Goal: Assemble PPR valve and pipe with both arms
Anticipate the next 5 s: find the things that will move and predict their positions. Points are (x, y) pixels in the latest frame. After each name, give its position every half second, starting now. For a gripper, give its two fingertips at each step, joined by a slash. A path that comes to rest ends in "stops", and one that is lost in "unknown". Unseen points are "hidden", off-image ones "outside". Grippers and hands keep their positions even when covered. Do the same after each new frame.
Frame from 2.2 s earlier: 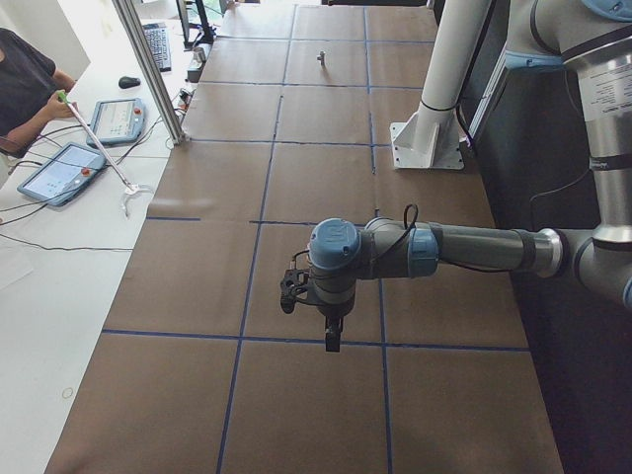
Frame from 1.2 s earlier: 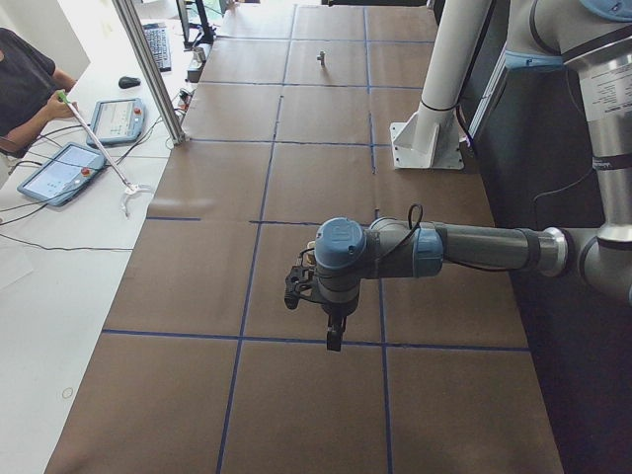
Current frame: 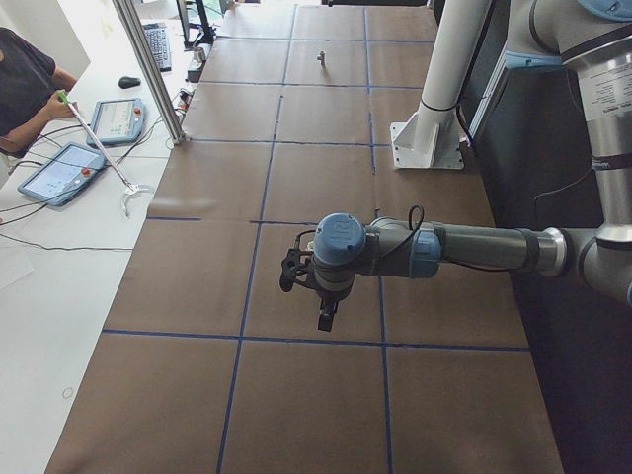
white and brass PPR valve: (313, 254) (313, 254) (313, 254) (313, 254) (313, 254) (313, 254) (312, 252) (311, 250) (309, 221) (309, 178) (315, 141)
robot's left gripper: (327, 322)/(334, 287) (313, 288)/(323, 257) (308, 263)/(316, 235) (310, 258)/(319, 233) (312, 256)/(321, 232) (311, 258)/(319, 238) (312, 256)/(317, 243) (311, 253)/(315, 244) (305, 233)/(308, 225) (312, 172)/(313, 164) (318, 130)/(319, 124)

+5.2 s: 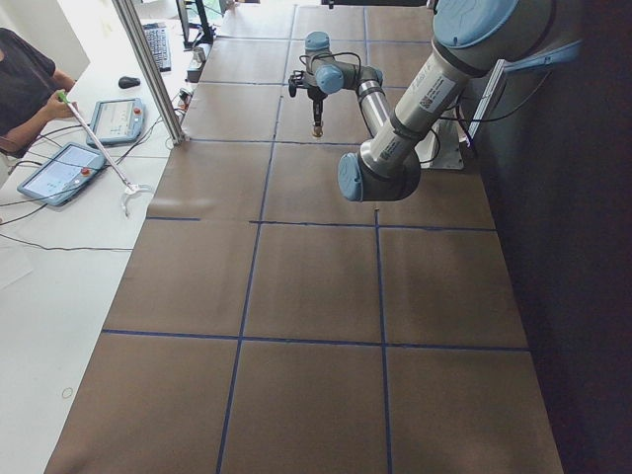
robot's right gripper: (331, 8)/(326, 3) (331, 9)/(326, 4) (331, 10)/(325, 4) (331, 10)/(325, 4) (331, 13)/(325, 8) (328, 27)/(323, 21) (323, 47)/(321, 39) (322, 56)/(321, 46) (323, 58)/(322, 48) (324, 59)/(323, 52) (323, 57)/(322, 54)

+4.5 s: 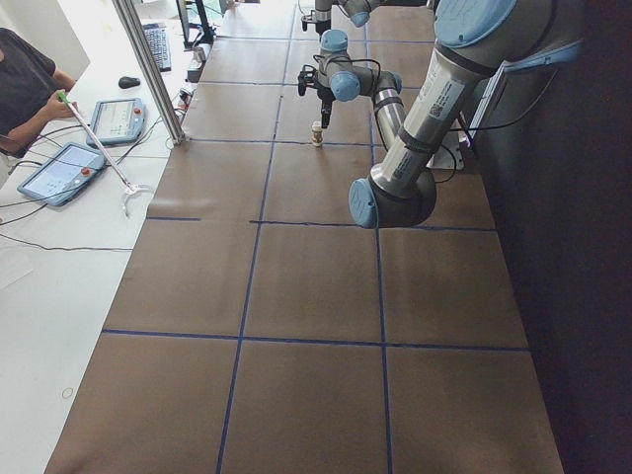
small metal pipe fitting: hidden hidden (318, 56) (315, 79) (312, 102) (313, 113) (316, 116) stops
robot's left gripper: (325, 128)/(326, 112) (325, 127)/(326, 110) (329, 128)/(331, 111) (334, 135)/(336, 117) (335, 140)/(337, 122) stops
robot's right gripper: (324, 59)/(323, 53) (322, 56)/(322, 54) (317, 62)/(318, 59) (316, 84)/(318, 82) (310, 105)/(313, 102) (314, 115)/(318, 112) stops

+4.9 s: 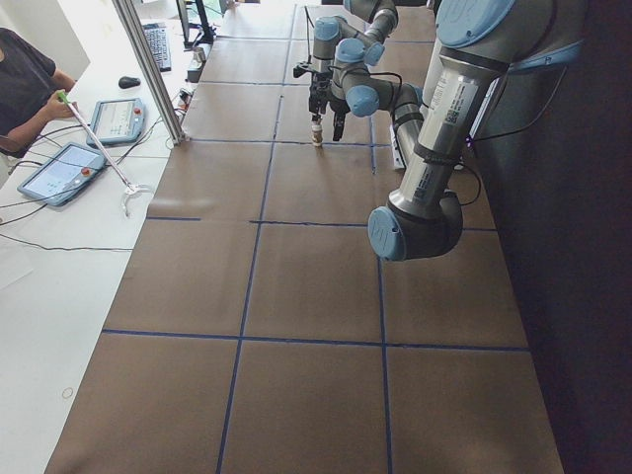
robot's left gripper: (336, 140)/(337, 123) (335, 141)/(337, 124) (338, 158)/(339, 140) (323, 173)/(328, 154) (282, 209)/(294, 188) (256, 278)/(274, 252) (265, 321)/(281, 290) (270, 324)/(284, 292) (284, 322)/(296, 288) (292, 336)/(301, 302) (297, 332)/(304, 297)
robot's right gripper: (315, 120)/(322, 113) (312, 107)/(322, 100) (314, 72)/(322, 66) (313, 51)/(316, 42) (306, 24)/(305, 16) (308, 9)/(305, 1) stops

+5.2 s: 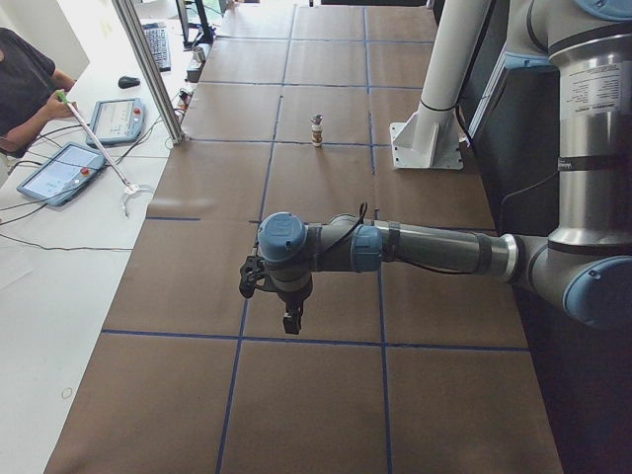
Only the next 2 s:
robot's left gripper: (298, 327)/(304, 292) (301, 323)/(307, 288) (304, 335)/(309, 300) (305, 344)/(310, 309) (307, 345)/(311, 309)

